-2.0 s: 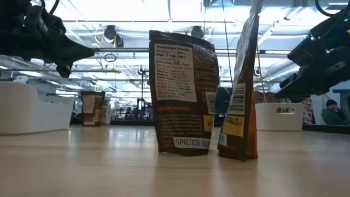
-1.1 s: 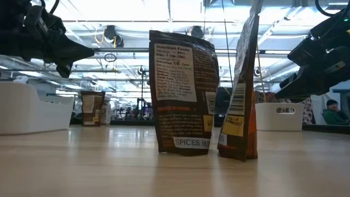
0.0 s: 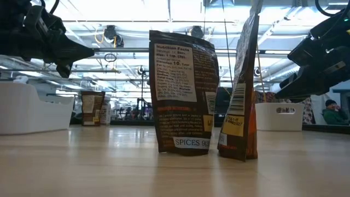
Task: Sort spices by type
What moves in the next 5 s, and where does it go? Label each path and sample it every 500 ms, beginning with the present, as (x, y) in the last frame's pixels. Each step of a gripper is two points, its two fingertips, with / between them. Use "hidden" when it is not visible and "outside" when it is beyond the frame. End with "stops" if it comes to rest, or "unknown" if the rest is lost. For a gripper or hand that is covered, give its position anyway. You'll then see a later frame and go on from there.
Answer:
robot's left gripper: (95, 54)/(95, 54) (95, 54)/(95, 54) (97, 44)/(97, 44) (96, 20)/(95, 20) (106, 11)/(106, 2) (104, 27)/(104, 14) (98, 21)/(98, 10) (98, 30)/(97, 20) (92, 35)/(92, 26) (96, 39)/(96, 29) (96, 38)/(95, 29)
robot's right gripper: (276, 96)/(276, 96) (262, 73)/(262, 73) (240, 9)/(240, 9) outside outside (179, 2)/(182, 17) (178, 13)/(183, 26) (177, 40)/(180, 46) (189, 46)/(196, 57) (193, 66)/(207, 73) (191, 79)/(205, 84)

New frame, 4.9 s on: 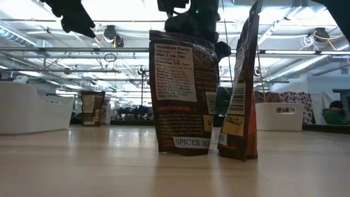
robot's right gripper: (190, 79)/(204, 84) (192, 82)/(206, 85) (190, 74)/(205, 79) (190, 74)/(204, 78) (186, 73)/(203, 78) (189, 90)/(207, 91) (193, 90)/(207, 92) (200, 87)/(212, 89) (223, 52)/(232, 57) (236, 47)/(247, 49) (248, 65)/(254, 64)

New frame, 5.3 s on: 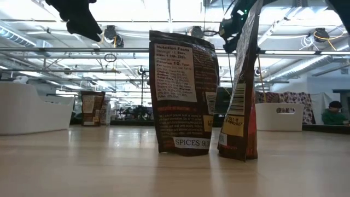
spice jar with dark contents: hidden (255, 90) (255, 100) (255, 107) (254, 111) stops
robot's left gripper: (101, 42)/(102, 35) (101, 43)/(105, 36) (102, 42)/(107, 35) (102, 42)/(107, 35) (102, 42)/(107, 35) (103, 42)/(106, 35) (104, 35)/(101, 23) (115, 14)/outside (132, 10)/outside outside outside
robot's right gripper: (246, 73)/(250, 73) (253, 89)/(256, 89) (252, 103)/(254, 102) (255, 103)/(256, 102) (263, 92)/(265, 90) (249, 66)/(256, 73) (264, 22)/(271, 41) outside outside outside outside

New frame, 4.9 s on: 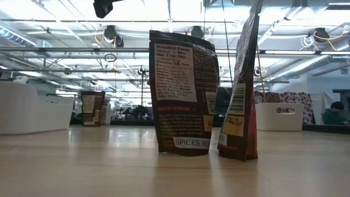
spice jar with white label: hidden hidden hidden hidden hidden (321, 66) (278, 46) (249, 27) (263, 50) (269, 64) (275, 84)
robot's left gripper: outside (134, 0)/outside (133, 6)/outside (133, 9)/outside (134, 10)/outside (133, 10)/outside (133, 3)/outside (139, 2)/outside (140, 6)/outside (139, 8)/outside (138, 12)/outside
robot's right gripper: outside outside outside outside outside (333, 48)/(339, 59) (273, 40)/(279, 50) (251, 21)/(254, 24) (270, 47)/(267, 47) (276, 60)/(273, 60) (283, 79)/(278, 79)

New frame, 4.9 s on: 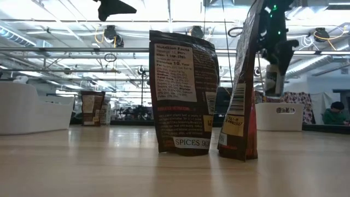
spice jar with white label: (275, 81) (275, 95) (274, 103) (274, 109) (274, 112) (274, 112) (274, 112) (274, 112) (274, 112) (274, 112) (269, 112)
robot's right gripper: (283, 76)/(277, 76) (283, 91)/(276, 90) (282, 98)/(274, 97) (285, 104)/(276, 103) (290, 103)/(281, 99) (285, 94)/(279, 90) (273, 76)/(282, 77) (276, 68)/(289, 70) (283, 89)/(283, 89) (284, 104)/(285, 104) (277, 109)/(277, 109)

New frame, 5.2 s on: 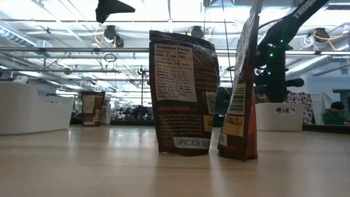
robot's left gripper: (136, 11)/outside (135, 8)/outside (114, 14)/outside outside outside outside outside outside outside outside outside
robot's right gripper: (276, 111)/(276, 111) (275, 106)/(275, 106) (250, 82)/(250, 82) (214, 58)/(214, 58) (204, 36)/(204, 36) outside outside outside outside outside outside

